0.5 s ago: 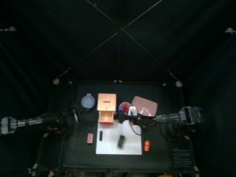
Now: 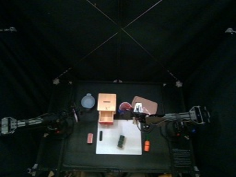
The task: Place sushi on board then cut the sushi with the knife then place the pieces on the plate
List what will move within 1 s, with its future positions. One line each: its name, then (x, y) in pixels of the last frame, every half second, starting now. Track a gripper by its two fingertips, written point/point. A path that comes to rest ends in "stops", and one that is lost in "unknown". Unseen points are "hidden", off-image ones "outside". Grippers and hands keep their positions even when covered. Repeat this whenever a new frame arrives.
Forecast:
red plastic knife: (127, 108) (129, 118) (126, 122)
left gripper: (83, 105)/(87, 112) (91, 108)/(94, 110) (109, 120)/(108, 130)
right gripper: (128, 110)/(129, 108) (135, 119)/(136, 117) (132, 123)/(132, 120)

